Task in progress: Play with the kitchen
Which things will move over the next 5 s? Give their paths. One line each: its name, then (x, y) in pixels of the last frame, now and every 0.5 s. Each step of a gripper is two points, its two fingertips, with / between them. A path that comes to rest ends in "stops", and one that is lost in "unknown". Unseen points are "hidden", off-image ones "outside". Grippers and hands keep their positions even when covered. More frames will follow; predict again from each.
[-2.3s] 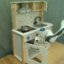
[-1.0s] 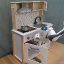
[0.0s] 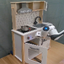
gripper: (38, 39)/(44, 40) (39, 37)/(44, 38) (39, 35)/(45, 36) (40, 34)/(46, 34) (40, 32)/(46, 33) (41, 33)/(46, 34) (41, 34)/(46, 35) (41, 34)/(46, 34) (40, 34)/(44, 34) (39, 33)/(43, 33) (39, 33)/(43, 32)

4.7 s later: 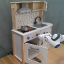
gripper: (39, 34)/(43, 33) (39, 33)/(43, 32) (40, 33)/(43, 32) (39, 34)/(43, 33) (39, 34)/(43, 33) (38, 34)/(42, 33) (38, 34)/(41, 34) (36, 35)/(39, 34) (35, 35)/(38, 34) (36, 35)/(37, 34) (37, 35)/(37, 35)

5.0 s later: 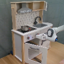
gripper: (37, 35)/(37, 35) (37, 35)/(37, 35) (37, 35)/(37, 35) (37, 35)/(37, 35) (37, 35)/(37, 35) (37, 35)/(37, 35) (37, 35)/(37, 35) (37, 34)/(37, 36) (36, 34)/(38, 38) (37, 34)/(39, 38) (38, 33)/(39, 37)

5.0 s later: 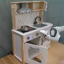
gripper: (38, 33)/(39, 37) (38, 31)/(39, 34) (39, 28)/(40, 31) (40, 24)/(40, 27) (42, 21)/(41, 25) (43, 18)/(42, 23) (44, 16)/(42, 21) (45, 13)/(43, 18) (46, 11)/(45, 16) (47, 9)/(46, 14) (49, 7)/(47, 12)

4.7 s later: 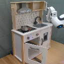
gripper: (48, 8)/(47, 13) (49, 7)/(48, 12) (51, 5)/(50, 11) (54, 4)/(52, 9) (57, 2)/(56, 8) (59, 2)/(58, 8) (61, 1)/(61, 7) (63, 0)/(63, 6) outside (63, 1)/(63, 7) (62, 1)/(61, 7)

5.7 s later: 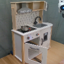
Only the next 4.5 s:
white microwave door with grey handle: (46, 6) (46, 6) (46, 6) (46, 6) (46, 6) (46, 6) (44, 6) (43, 6) (41, 6) (41, 6)
gripper: (60, 1)/(60, 7) (60, 5)/(60, 5) (58, 5)/(58, 5) (56, 6)/(56, 6) (53, 7)/(53, 7) (49, 6)/(49, 6) (45, 6)/(45, 6) (43, 6)/(43, 6) (40, 6)/(40, 6) (39, 6)/(39, 6)

